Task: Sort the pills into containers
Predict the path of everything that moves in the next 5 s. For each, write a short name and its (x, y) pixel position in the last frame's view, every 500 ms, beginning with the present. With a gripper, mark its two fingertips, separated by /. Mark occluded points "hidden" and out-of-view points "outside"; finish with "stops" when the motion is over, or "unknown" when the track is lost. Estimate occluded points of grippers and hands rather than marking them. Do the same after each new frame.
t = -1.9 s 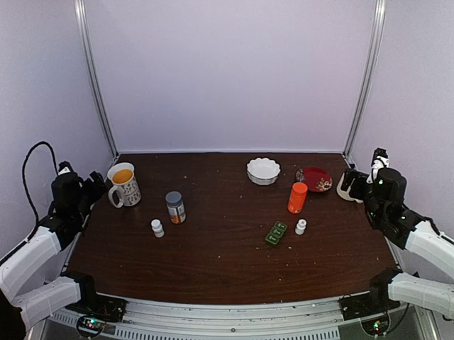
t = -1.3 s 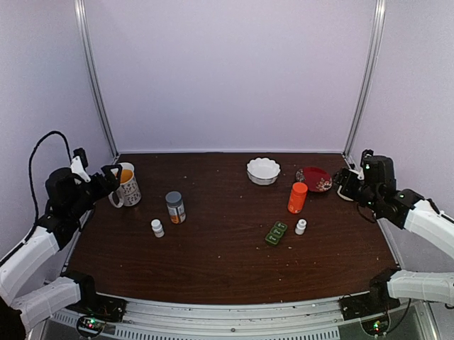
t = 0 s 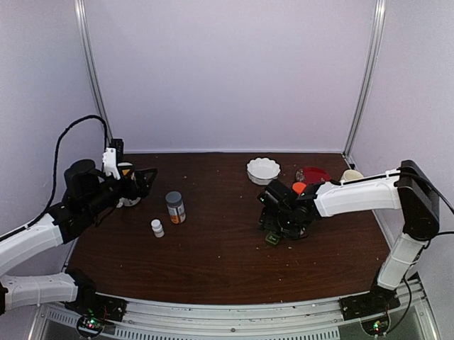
green pill organizer: (276, 233) (271, 230) (266, 227) (256, 213) (244, 188) (236, 183) (236, 182) (236, 180) (239, 178) (245, 184) (228, 258)
robot's left gripper: (134, 167)/(156, 170) (130, 167)/(153, 170) (129, 169)/(152, 172) (154, 179)/(173, 182) (194, 178)/(206, 179) (219, 182)/(226, 183) (227, 184)/(231, 184) (233, 182)/(235, 181) (236, 180)/(236, 179) (236, 182)/(236, 181) (235, 184)/(236, 183)
robot's right gripper: (263, 224)/(286, 231) (268, 229)/(285, 235) (261, 224)/(274, 228) (247, 215)/(257, 219) (242, 182)/(246, 185) (238, 179)/(236, 182) (239, 177)/(237, 180) (238, 175)/(237, 178) (240, 172)/(238, 175) (239, 174)/(237, 178) (237, 178)/(237, 181)

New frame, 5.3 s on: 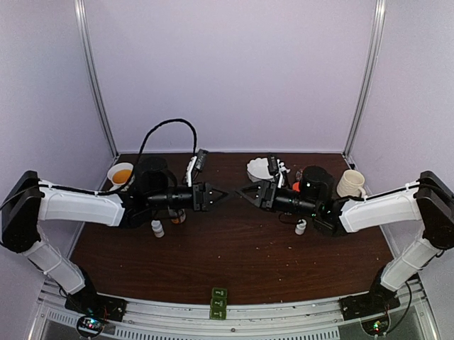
green pill organizer: (219, 304) (216, 308) (216, 308) (216, 308) (218, 309) (218, 310) (219, 310) (213, 297) (213, 263) (229, 198) (244, 191)
robot's left gripper: (228, 194)/(234, 195) (201, 222)/(218, 231) (199, 264)/(227, 274) (200, 283)/(230, 292) (210, 296)/(239, 302) (207, 301)/(236, 306) (206, 303)/(229, 307) (207, 299)/(223, 303) (203, 250)/(217, 253) (232, 188)/(241, 189) (246, 186)/(248, 188)
robot's right gripper: (238, 189)/(241, 191) (246, 225)/(256, 221) (254, 226)/(265, 222) (267, 221)/(277, 218) (269, 217)/(279, 213) (275, 219)/(284, 215) (277, 214)/(286, 210) (275, 215)/(284, 211) (264, 206)/(274, 204) (259, 188)/(270, 186) (252, 177)/(258, 173)

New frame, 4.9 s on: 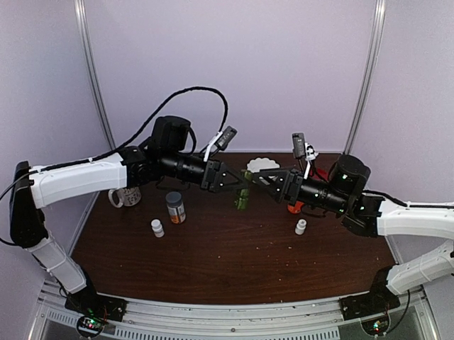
green pill organizer: (244, 190) (245, 194) (244, 195) (244, 195) (246, 199) (246, 203) (247, 204) (247, 202) (249, 198) stops
robot's left gripper: (244, 183)/(248, 185) (246, 186)/(247, 188) (247, 187)/(247, 190) (247, 188)/(247, 190) (249, 191)/(249, 194) (249, 195)/(250, 198) (250, 195)/(251, 198) (245, 200)/(250, 206) stops
robot's right gripper: (254, 176)/(261, 173) (250, 181)/(252, 177) (247, 182)/(248, 179) (246, 181)/(247, 180) (249, 174)/(249, 174) (247, 182)/(249, 180) (246, 184)/(247, 182) (248, 184)/(250, 183) (249, 179)/(251, 178) (256, 185)/(255, 184) (256, 182)/(254, 182)

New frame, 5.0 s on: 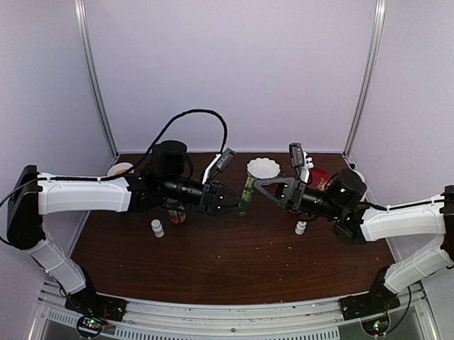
green pill organizer: (248, 195) (247, 196) (245, 197) (240, 198) (240, 199) (244, 210) (238, 255) (215, 266) stops
robot's left gripper: (246, 204)/(247, 207) (245, 205)/(247, 208) (245, 206)/(247, 209) (242, 208)/(245, 212) (242, 209)/(246, 214) (245, 212)/(249, 218) (242, 208)/(251, 219) (226, 218)/(240, 228) (206, 247)/(220, 268) (208, 250)/(214, 275) (209, 255)/(212, 274)
robot's right gripper: (256, 182)/(254, 182) (253, 183)/(253, 183) (251, 182)/(251, 182) (249, 186)/(252, 185) (242, 194)/(252, 190) (239, 193)/(244, 191) (245, 187)/(248, 187) (251, 200)/(257, 200) (253, 222)/(262, 219) (255, 220)/(263, 217) (257, 217)/(265, 214)

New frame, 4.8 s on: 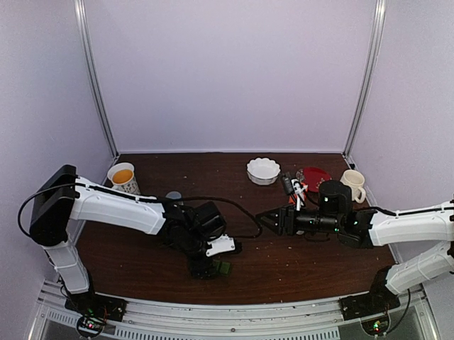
green pill organizer: (215, 266) (214, 258) (220, 222) (219, 200) (219, 196) (220, 195) (223, 195) (222, 195) (226, 194) (240, 207) (241, 216)
robot's left gripper: (209, 256)/(213, 278) (207, 252)/(209, 264) (208, 218)/(214, 230) (209, 196)/(215, 208) (207, 193)/(214, 204) (209, 190)/(216, 202) (212, 191)/(217, 202) (211, 190)/(216, 201) (215, 193)/(221, 205) (230, 202)/(235, 213) (233, 219)/(234, 227)
robot's right gripper: (257, 217)/(265, 214) (259, 218)/(267, 215) (254, 215)/(262, 214) (242, 208)/(247, 211) (244, 193)/(249, 200) (239, 179)/(246, 188) (238, 189)/(241, 193) (237, 189)/(240, 193) (247, 186)/(252, 192) (259, 179)/(265, 178) (252, 194)/(258, 187)

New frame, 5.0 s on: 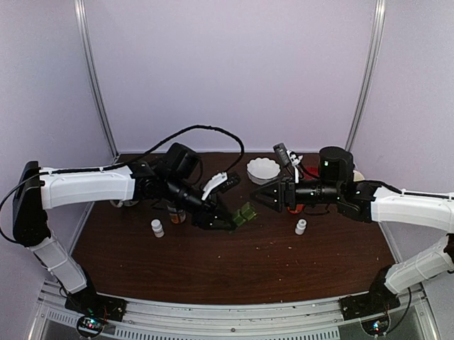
green pill organizer: (241, 217) (240, 216) (241, 217) (242, 218) (238, 207) (238, 205) (239, 208) (241, 207) (243, 200) (246, 189) (247, 187)
robot's left gripper: (233, 220)/(234, 227) (232, 219)/(234, 226) (231, 219)/(233, 226) (228, 213)/(233, 224) (218, 205)/(229, 222) (225, 207)/(233, 219) (233, 212)/(236, 217) (236, 215)/(238, 219) (235, 214)/(238, 217) (241, 204)/(241, 205) (243, 200)/(243, 201)
robot's right gripper: (251, 195)/(258, 190) (249, 211)/(253, 208) (250, 218)/(252, 216) (249, 222)/(250, 221) (247, 206)/(247, 206) (246, 204)/(246, 204) (242, 201)/(244, 202) (235, 189)/(238, 194) (240, 183)/(245, 187) (259, 177)/(264, 177) (256, 177)/(259, 178)

